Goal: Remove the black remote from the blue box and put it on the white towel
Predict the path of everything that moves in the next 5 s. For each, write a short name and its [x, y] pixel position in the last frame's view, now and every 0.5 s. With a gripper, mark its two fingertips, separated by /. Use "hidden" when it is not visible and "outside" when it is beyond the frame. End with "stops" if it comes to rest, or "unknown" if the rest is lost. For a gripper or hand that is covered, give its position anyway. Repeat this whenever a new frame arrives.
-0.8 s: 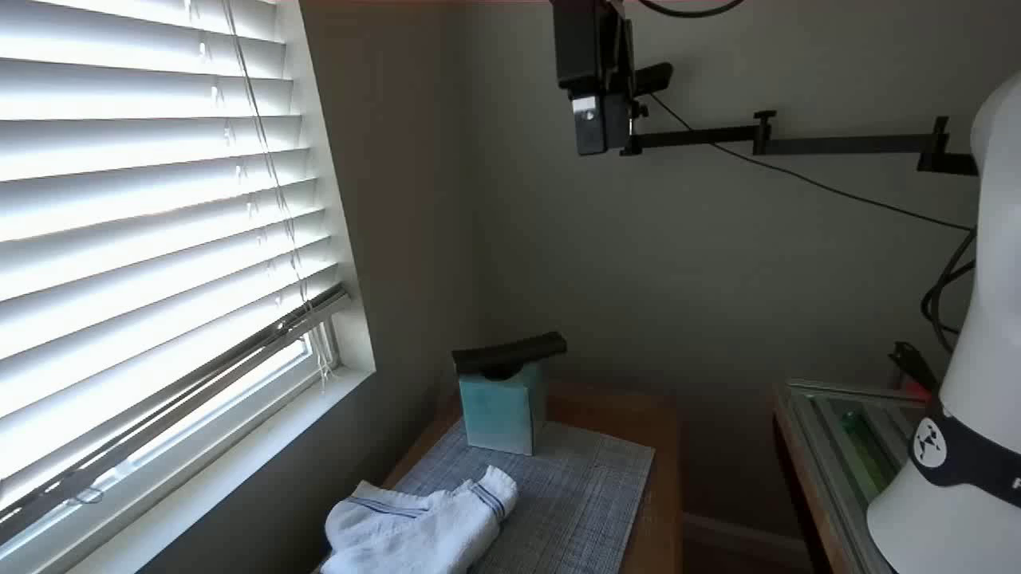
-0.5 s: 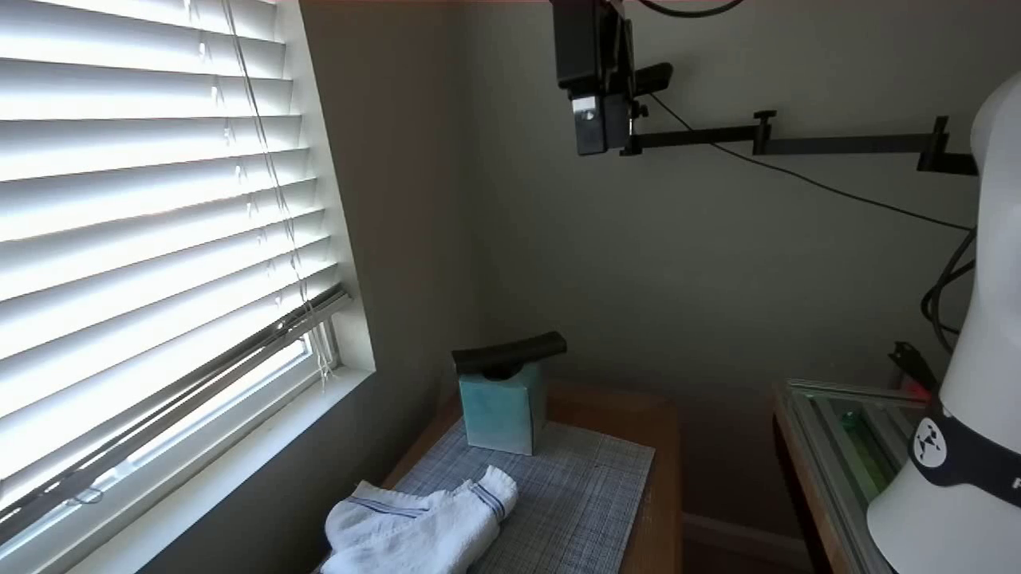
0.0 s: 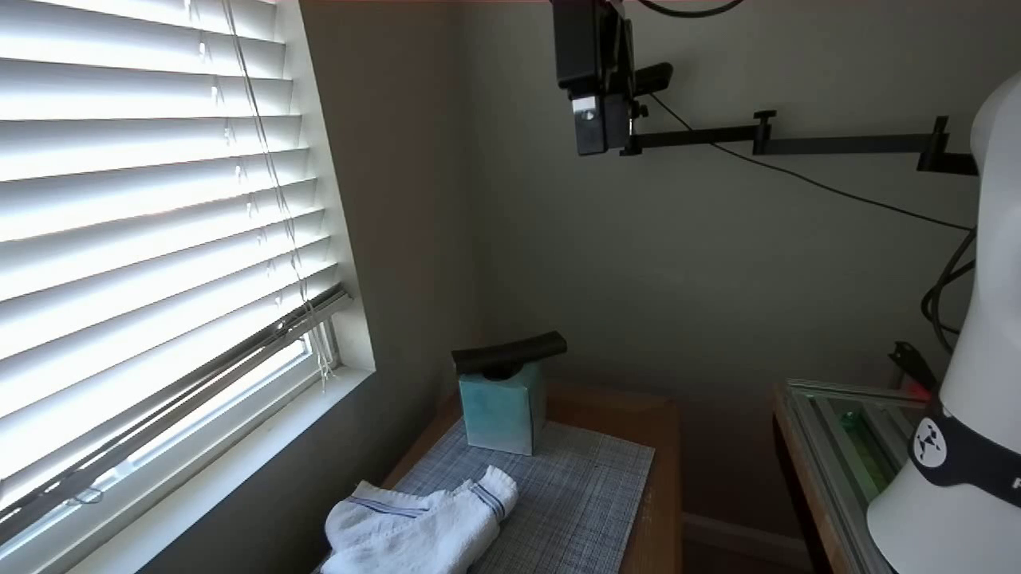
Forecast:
gripper: [617, 146]/[593, 154] [617, 146]/[593, 154] [598, 137]/[573, 146] [571, 177]/[553, 192] [557, 242]/[541, 265] [534, 255]/[527, 279] [524, 309]/[530, 336] [520, 312]/[525, 339] [508, 314]/[515, 341] [510, 330]/[522, 355] [511, 347]/[520, 363]

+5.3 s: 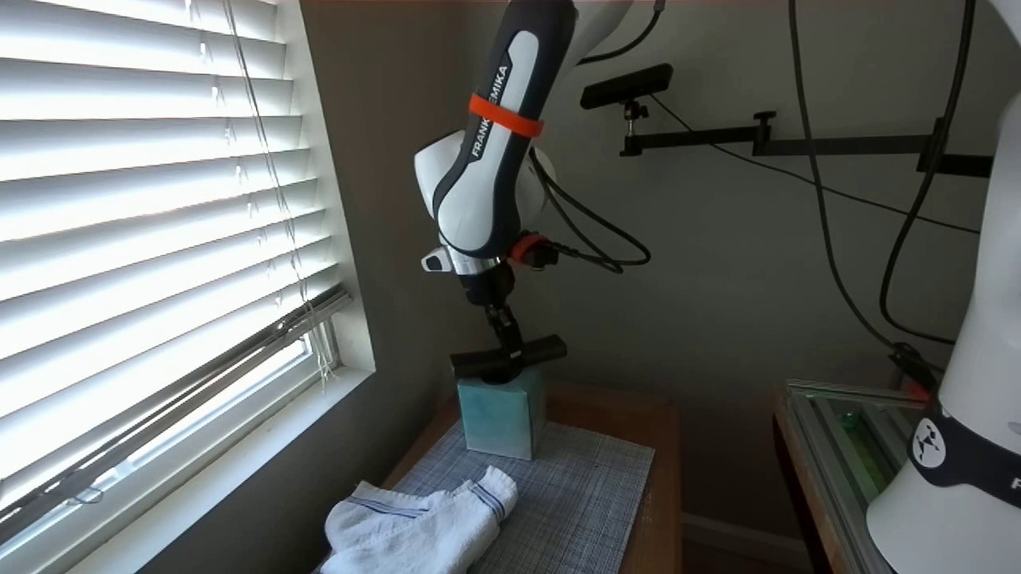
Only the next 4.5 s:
black remote: [509, 357] [509, 357] [522, 340] [520, 375] [490, 436] [459, 469] [434, 485] [419, 507] [413, 530] [412, 545]
gripper: [510, 349]/[518, 364] [510, 350]/[518, 365] [524, 333]/[531, 348] [525, 364]/[534, 383] [490, 438]/[492, 471] [468, 452]/[464, 485] [453, 471]/[436, 503] [437, 491]/[415, 524] [430, 511]/[409, 546] [442, 487]/[407, 545]

